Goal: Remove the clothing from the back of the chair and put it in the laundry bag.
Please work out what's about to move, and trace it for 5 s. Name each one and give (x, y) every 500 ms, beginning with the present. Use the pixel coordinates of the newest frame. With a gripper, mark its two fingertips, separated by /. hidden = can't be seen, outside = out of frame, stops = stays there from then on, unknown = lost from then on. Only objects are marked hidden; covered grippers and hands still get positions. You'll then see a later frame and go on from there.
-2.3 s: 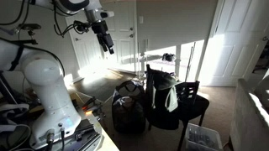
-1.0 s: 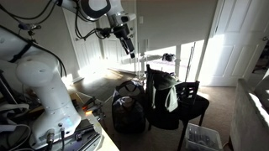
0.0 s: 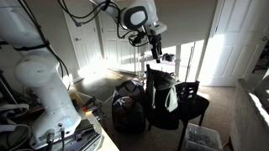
dark green sweatshirt: (162, 98) (162, 98) (162, 98) (162, 98) (162, 98) (162, 98) (162, 98) (162, 98) (163, 97) (166, 91) (169, 84)
gripper: (159, 62)/(161, 55) (160, 62)/(162, 55) (160, 63)/(163, 55) (163, 70)/(168, 63) (161, 75)/(167, 68) (160, 80)/(166, 74) (163, 78)/(167, 75) (165, 76)/(165, 75) (168, 71)/(168, 71) (174, 55)/(174, 55) (179, 40)/(179, 40)

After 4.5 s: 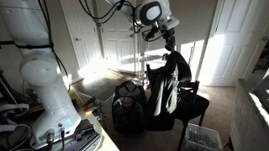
dark green sweatshirt: (166, 90) (170, 83) (172, 80) (173, 79) (168, 73) (157, 63) (145, 56) (135, 56) (129, 56) stops
gripper: (174, 54)/(174, 54) (179, 39)/(179, 38) (179, 25)/(179, 25) (179, 25)/(179, 25) (172, 18)/(172, 17) (155, 1)/(154, 0) outside outside outside outside outside

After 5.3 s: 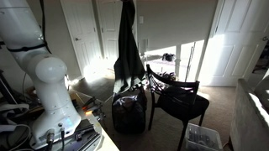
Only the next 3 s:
dark green sweatshirt: (128, 57) (129, 71) (130, 84) (131, 92) stops
gripper: outside outside outside outside (131, 14)/(125, 5) (129, 27)/(125, 18) (130, 31)/(126, 24)

